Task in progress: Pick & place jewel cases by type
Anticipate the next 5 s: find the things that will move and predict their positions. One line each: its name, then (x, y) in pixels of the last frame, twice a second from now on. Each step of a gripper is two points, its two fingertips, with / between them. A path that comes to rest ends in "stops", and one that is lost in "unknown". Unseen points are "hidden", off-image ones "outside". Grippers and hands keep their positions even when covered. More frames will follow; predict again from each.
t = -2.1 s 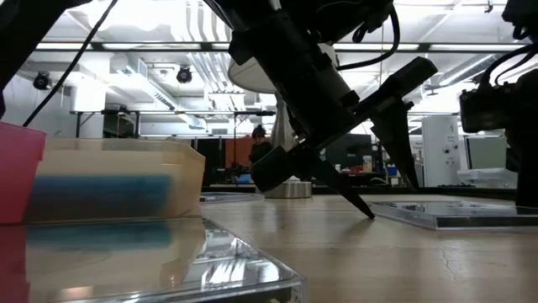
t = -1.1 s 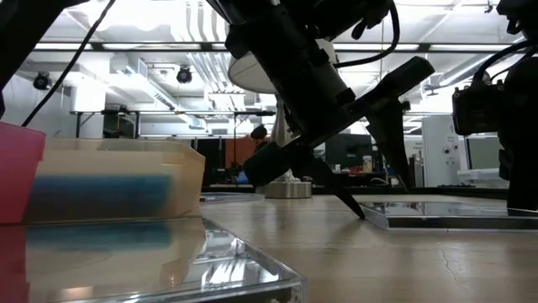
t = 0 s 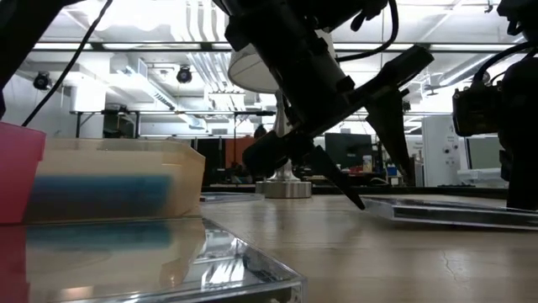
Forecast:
black jewel case with clear lid: (442, 211) (444, 206) (445, 206) (440, 213) (439, 215) (439, 215) (442, 210) (445, 191) (446, 189) (450, 178) (451, 164)
robot's left gripper: (369, 199)/(408, 175) (369, 189)/(408, 164) (369, 190)/(408, 165) (367, 187)/(406, 163) (341, 201)/(382, 182) (360, 211)/(400, 189) (372, 203)/(410, 179) (375, 165)/(411, 140) (378, 163)/(413, 138) (415, 129)/(447, 98) (413, 136)/(445, 104)
robot's right gripper: (520, 234)/(520, 234) (521, 234)/(521, 234) (521, 234)/(521, 234) (520, 234)/(520, 234) (520, 234)/(520, 234) (519, 233)/(519, 233) (520, 233)/(520, 233) (522, 234)/(522, 234) (519, 233)/(519, 233) (515, 233)/(515, 233) (506, 231)/(506, 231)

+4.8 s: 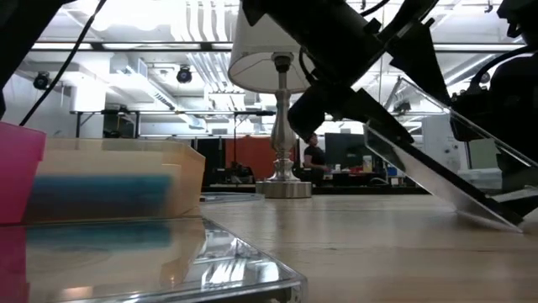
black jewel case with clear lid: (454, 166) (447, 162) (426, 156) (348, 143) (329, 108) (310, 72) (276, 35) (242, 3) hidden hidden hidden
robot's left gripper: (414, 134)/(446, 103) (421, 129)/(438, 113) (422, 126)/(422, 126) (371, 87)/(371, 87) (334, 46)/(334, 46) (318, 1)/(318, 1) outside outside outside outside outside
robot's right gripper: (509, 232)/(509, 232) (504, 230)/(504, 230) (502, 225)/(502, 225) (494, 181)/(494, 181) (495, 169)/(495, 169) (498, 171)/(498, 171) (501, 172)/(501, 172) (457, 82)/(457, 82) outside outside outside

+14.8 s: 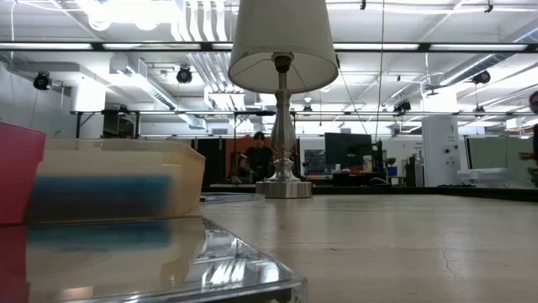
black jewel case with clear lid: hidden hidden hidden hidden hidden hidden (3, 34) (3, 66) (3, 107) (14, 117) (12, 121)
pink plastic bin: (13, 173) (13, 173) (13, 173) (13, 173) (13, 173) (13, 173) (13, 173) (15, 173) (17, 173) (33, 170) (35, 170)
clear reflective jewel case: (130, 263) (130, 263) (130, 263) (130, 263) (130, 263) (130, 263) (130, 263) (133, 263) (136, 263) (153, 266) (156, 267)

